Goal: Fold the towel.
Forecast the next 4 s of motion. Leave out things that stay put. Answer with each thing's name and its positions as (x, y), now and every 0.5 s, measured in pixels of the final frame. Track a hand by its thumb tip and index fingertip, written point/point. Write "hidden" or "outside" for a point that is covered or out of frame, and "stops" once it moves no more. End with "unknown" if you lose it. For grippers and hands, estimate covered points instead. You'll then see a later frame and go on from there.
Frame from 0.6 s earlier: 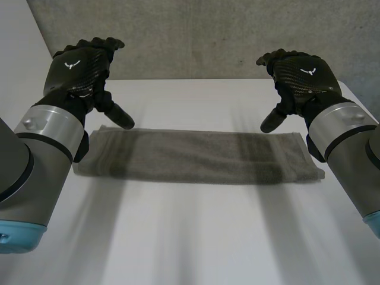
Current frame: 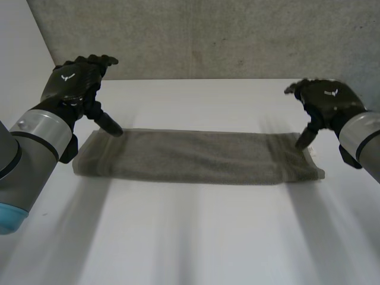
gray towel: (198, 156) (212, 159) (227, 162) (216, 164) (198, 165) (199, 164) (192, 165) (178, 167) (177, 171)
left robot hand: (120, 133)/(117, 62) (120, 136)/(117, 67) (120, 140)/(117, 73) (120, 142)/(118, 77) (132, 161)/(133, 99) (142, 177)/(149, 118) (145, 171)/(152, 112) (146, 157)/(150, 97) (157, 184)/(160, 131)
right robot hand: (298, 147)/(286, 91) (305, 136)/(294, 94) (311, 125)/(303, 96) (237, 149)/(224, 126) (222, 188)/(203, 157) (262, 182)/(248, 158) (239, 172)/(223, 142) (203, 167)/(177, 119) (200, 188)/(178, 143)

